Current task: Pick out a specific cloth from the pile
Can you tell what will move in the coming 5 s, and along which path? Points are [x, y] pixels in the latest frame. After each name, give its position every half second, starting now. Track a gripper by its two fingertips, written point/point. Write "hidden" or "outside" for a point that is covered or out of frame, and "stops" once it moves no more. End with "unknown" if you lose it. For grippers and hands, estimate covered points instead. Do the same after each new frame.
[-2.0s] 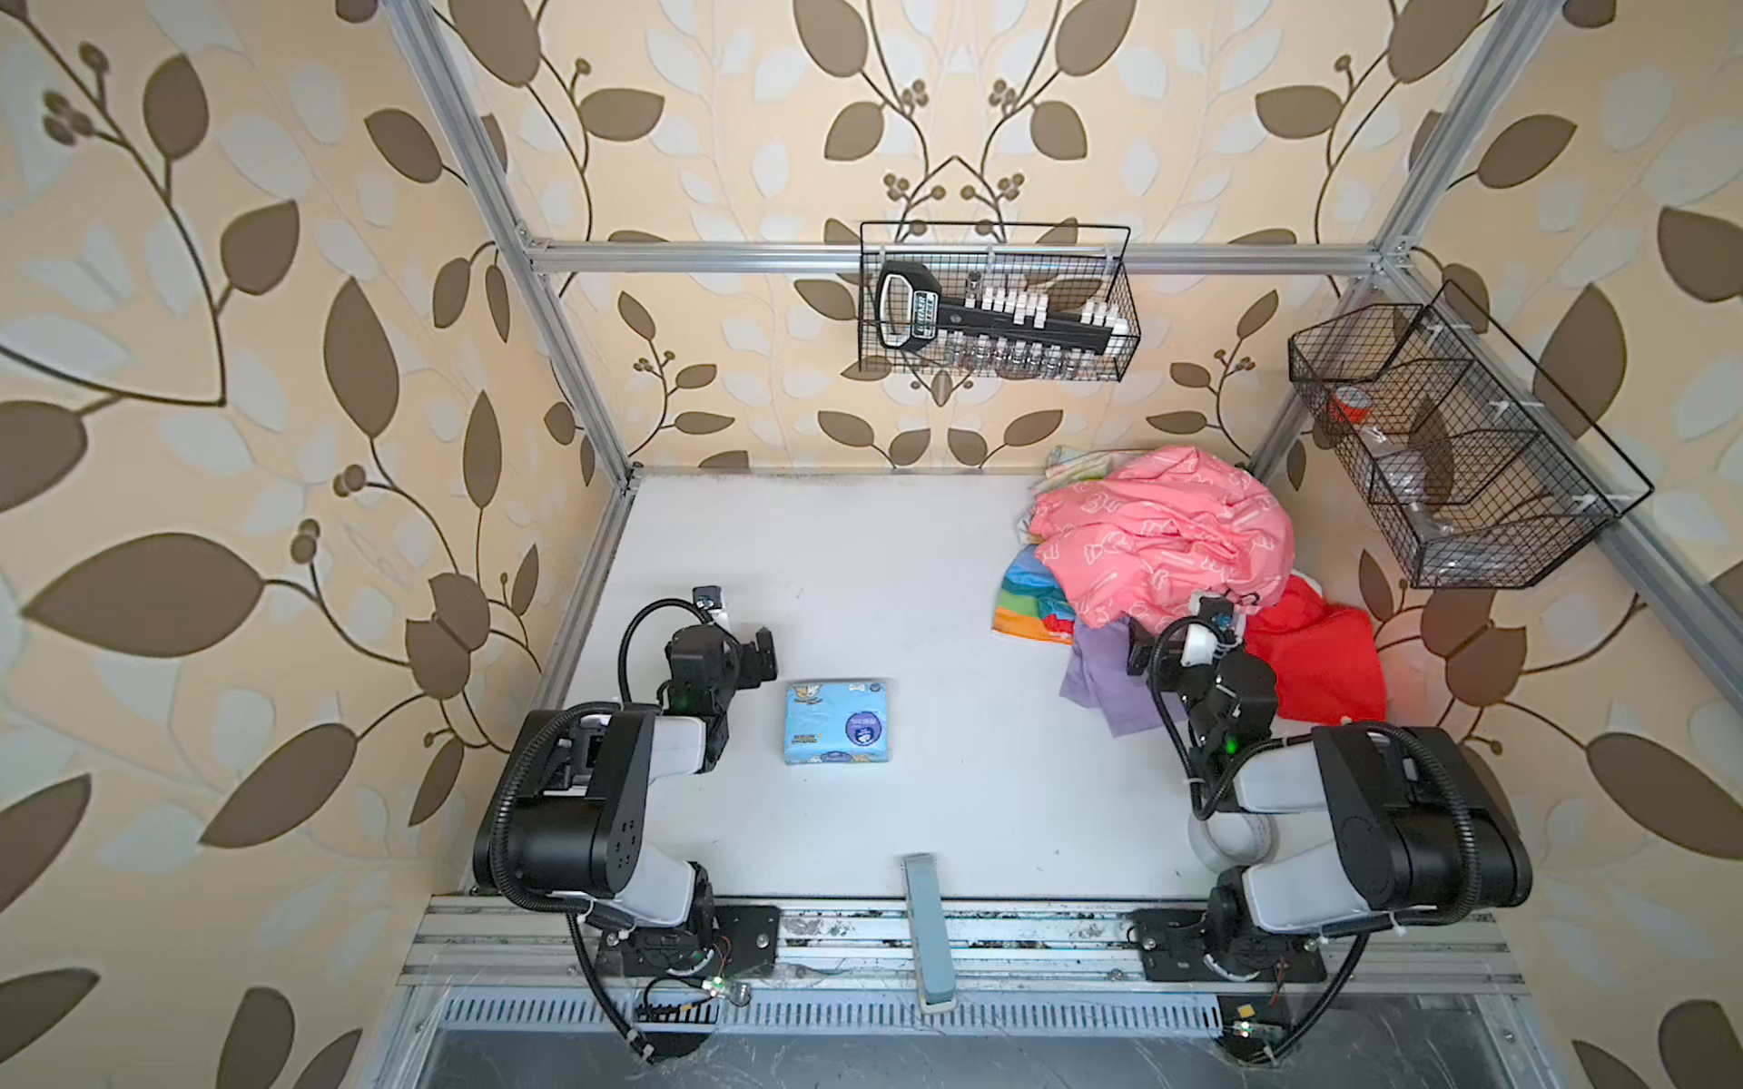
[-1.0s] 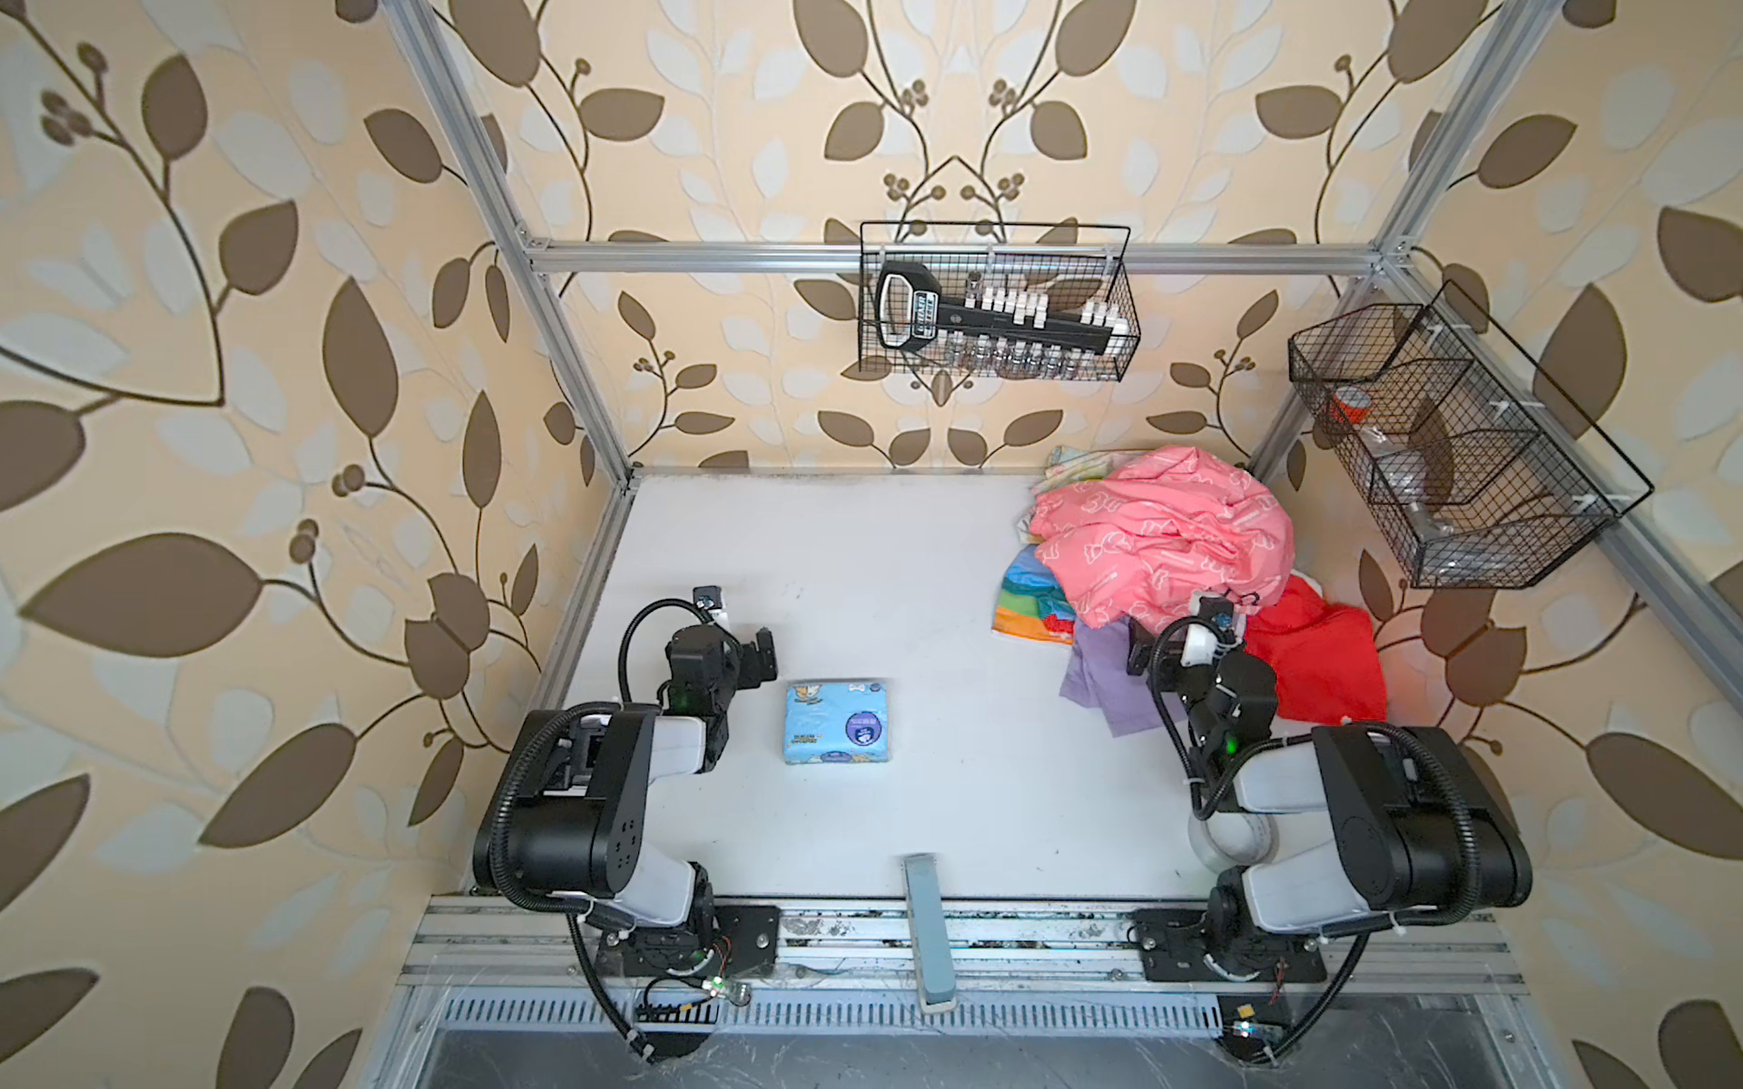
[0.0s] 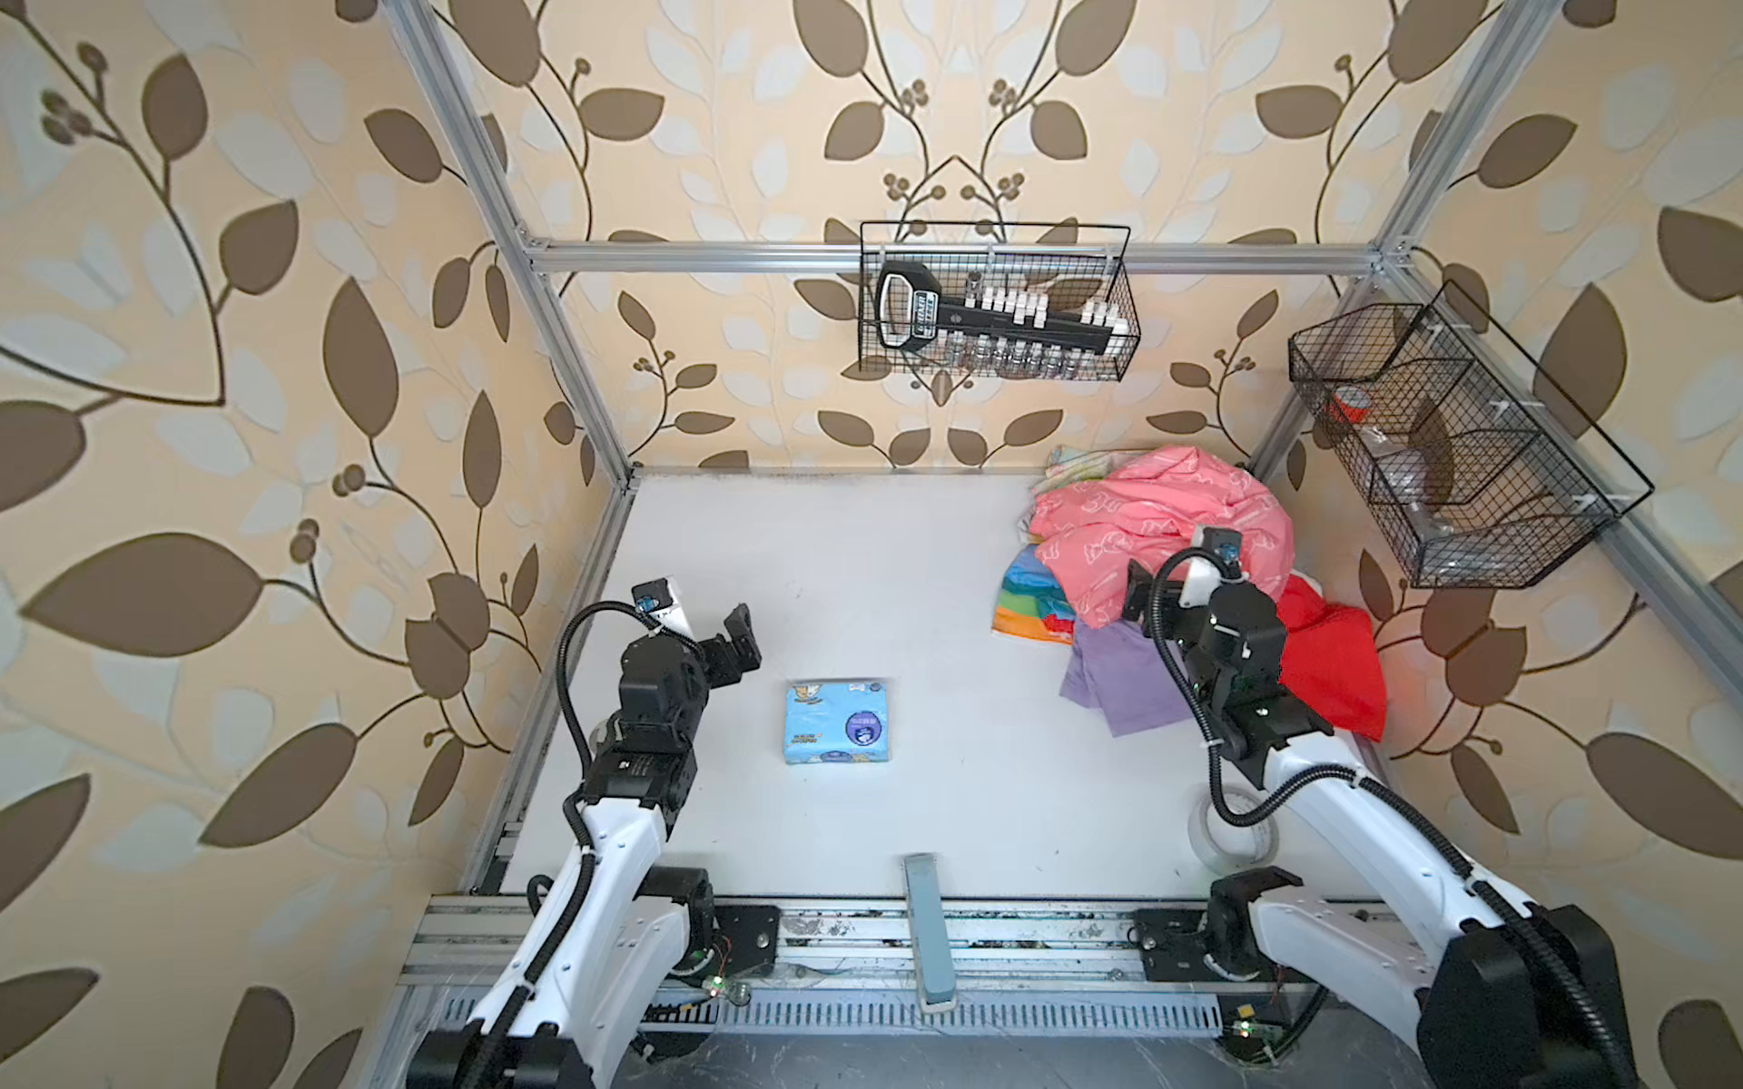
rainbow, red and white cloth: [1209, 626] [1209, 626] [1209, 626] [1209, 626] [1200, 626] [1196, 622] [1188, 613] [1194, 583] [1213, 533] [1179, 502] [1140, 527]
pink cloth: [1163, 534] [1163, 534] [1163, 534] [1163, 534] [1156, 529] [1160, 523] [1174, 512] [1205, 501] [1238, 492] [1258, 502] [1260, 511]
lavender cloth: [1138, 662] [1138, 662] [1138, 662] [1136, 662] [1120, 657] [1117, 651] [1125, 617] [1213, 563] [1297, 551] [1271, 609] [1256, 651]
left gripper: [730, 613]/[746, 604] [763, 607]/[782, 613] [773, 618]/[793, 621] stops
right gripper: [1128, 574]/[1141, 561] [991, 607]/[1002, 585] [1016, 618]/[1019, 591] [1010, 621]/[1016, 596] [1019, 614]/[1025, 601] [1038, 591]/[1044, 580] [1089, 534]/[1097, 523] [1173, 450]/[1179, 439] [1223, 357]/[1231, 343] [1264, 304]/[1272, 288] [1232, 352]/[1240, 337]

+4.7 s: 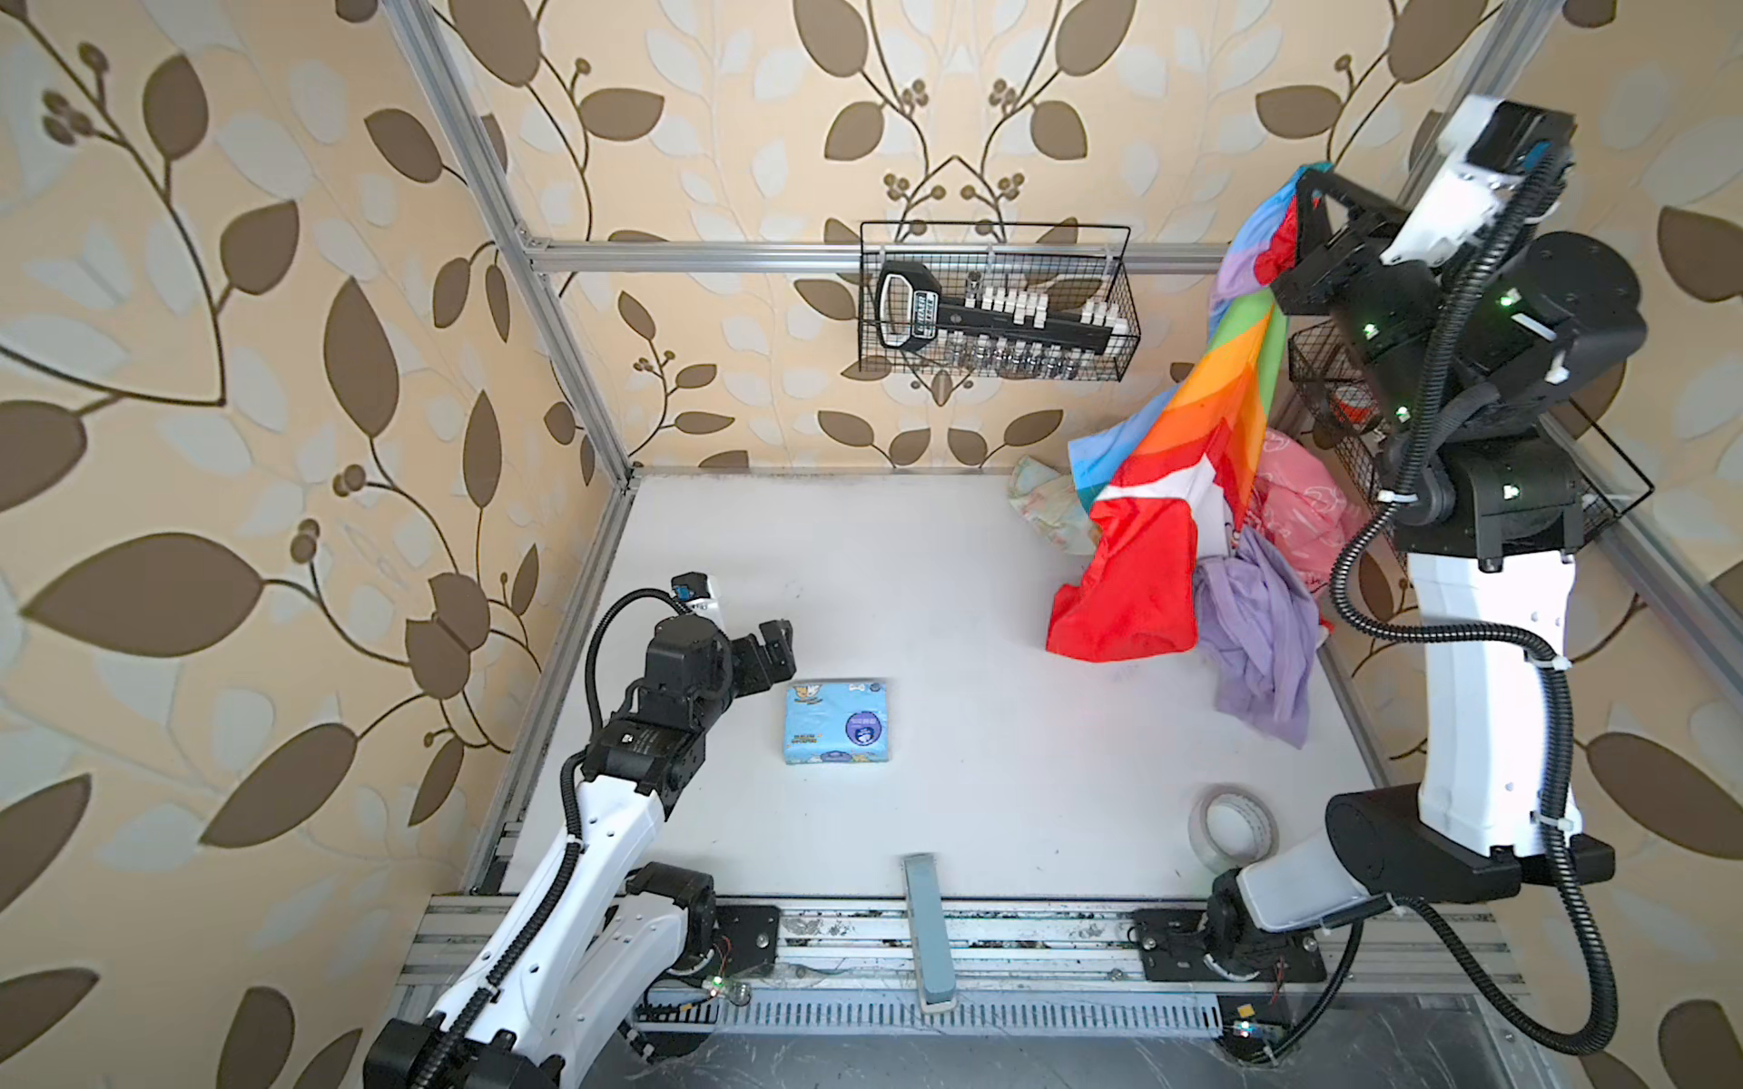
rainbow, red and white cloth: [1166, 490] [1124, 551] [1082, 612] [1057, 648] stops
pink cloth: [1266, 506] [1256, 514] [1245, 521] stops
lavender cloth: [1261, 632] [1254, 664] [1246, 697] [1242, 716] stops
right gripper: [1280, 283]/[1288, 267] [1200, 398]/[1209, 383] [1121, 514]/[1129, 499] [1081, 597]/[1089, 577] [1084, 619]/[1093, 589] [1071, 623]/[1079, 594] [1068, 629]/[1073, 602] [1072, 610]/[1080, 583] [1075, 625]/[1083, 595] [1057, 637]/[1062, 607] [1056, 651]/[1061, 634]

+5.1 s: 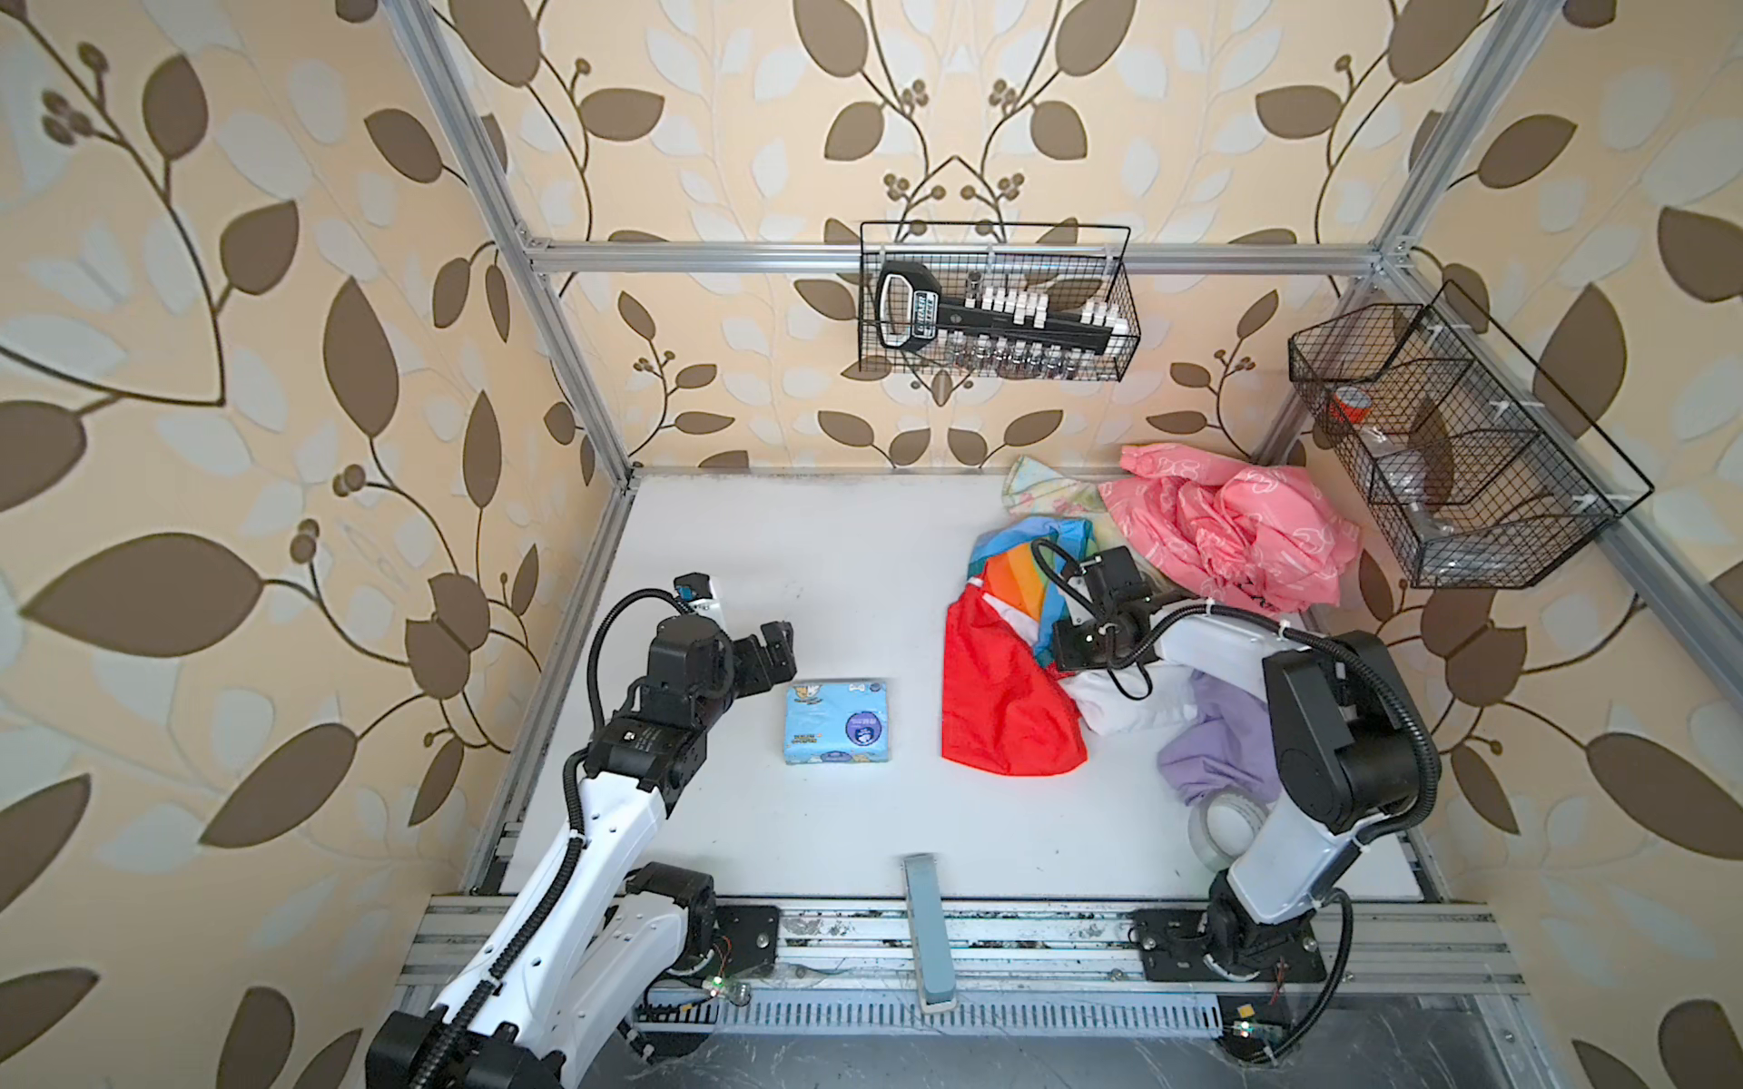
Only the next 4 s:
rainbow, red and white cloth: [1043, 656] [1065, 613] [953, 578] [841, 543] [765, 554] [755, 589] stops
lavender cloth: [1239, 716] [1228, 711] [1216, 699] [1203, 688] stops
left gripper: [768, 623]/[787, 623] [768, 623]/[787, 623] [751, 627]/[770, 620] [734, 630]/[754, 617] [722, 633]/[741, 618] [717, 634]/[736, 621] [715, 634]/[734, 621] [738, 634]/[753, 630] [763, 634]/[773, 640]
right gripper: [1057, 653]/[1062, 640] [1095, 561]/[1103, 547] [973, 517]/[979, 504] [852, 473]/[856, 461] [773, 494]/[776, 483] [766, 573]/[776, 552] [819, 571]/[841, 576] [1000, 590]/[1020, 594] [1144, 623]/[1158, 604]

